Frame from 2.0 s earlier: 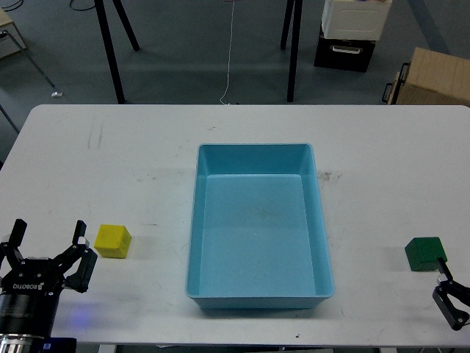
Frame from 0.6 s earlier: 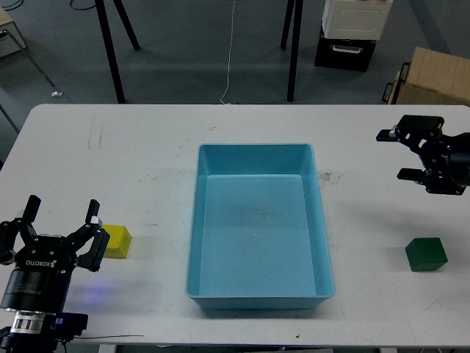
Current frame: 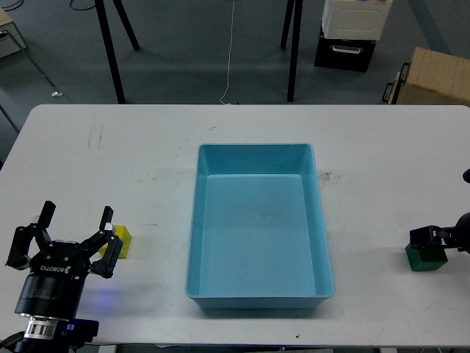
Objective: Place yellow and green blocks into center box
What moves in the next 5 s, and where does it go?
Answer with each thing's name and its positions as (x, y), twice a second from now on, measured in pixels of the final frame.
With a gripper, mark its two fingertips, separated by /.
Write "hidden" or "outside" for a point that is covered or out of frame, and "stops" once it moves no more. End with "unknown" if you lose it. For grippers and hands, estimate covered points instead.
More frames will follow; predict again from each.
green block: (426, 254) (422, 245) (379, 200) (269, 178) (240, 218) (227, 233) stops
left gripper: (50, 204)/(109, 208) (59, 209)/(116, 213) (60, 208)/(117, 213) (60, 208)/(116, 213) (61, 209)/(117, 213) (62, 208)/(119, 212) (64, 204)/(120, 210) (63, 201)/(120, 207) (59, 199)/(116, 204) (48, 197)/(107, 202) (38, 195)/(97, 200)
right gripper: (413, 241)/(413, 233) (405, 234)/(406, 227) (364, 190)/(369, 180) (252, 167)/(257, 155) (218, 211)/(221, 201) (219, 198)/(218, 186) (268, 46)/(247, 12) outside outside outside (460, 201)/(469, 197)

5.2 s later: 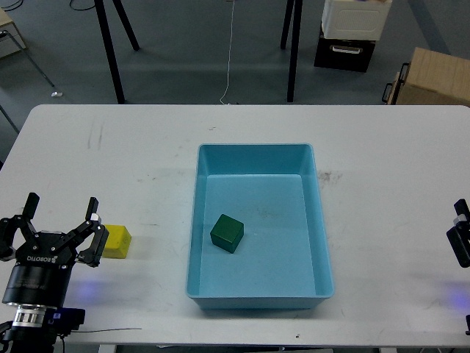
yellow block: (112, 241) (112, 241) (112, 241) (112, 241) (112, 241) (112, 241) (109, 238) (120, 223) (182, 179) (242, 183) (259, 187)
left gripper: (34, 195)/(94, 199) (40, 135)/(71, 156) (94, 70)/(106, 115) (159, 126)/(143, 156) (137, 219)/(137, 227) (123, 224)/(122, 230) (118, 230)/(119, 239) (128, 226)/(129, 240) (188, 184)/(190, 199) (246, 187)/(246, 202) (261, 173)/(261, 183)
right gripper: (460, 201)/(469, 197) (463, 207)/(469, 202) (460, 205)/(469, 200) (460, 206)/(469, 200) (460, 212)/(469, 206) (458, 215)/(469, 209) (456, 218)/(469, 212) (454, 223)/(469, 216) (450, 229)/(469, 221) (451, 232)/(469, 224) (453, 229)/(469, 221)

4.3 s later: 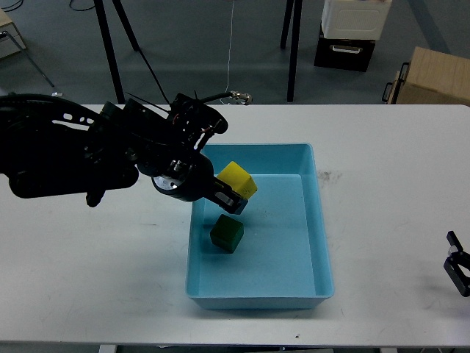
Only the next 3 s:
yellow block: (236, 182) (254, 186) (271, 189) stops
left gripper: (241, 191)/(241, 207) (256, 177)/(256, 189) (272, 164)/(271, 171) outside outside (0, 163)/(27, 169) (26, 200)/(89, 210)
right gripper: (451, 233)/(469, 225) (453, 230)/(469, 222) (454, 226)/(469, 219) (460, 222)/(469, 214) (469, 221)/(469, 214) (461, 221)/(469, 214) (443, 230)/(469, 223)

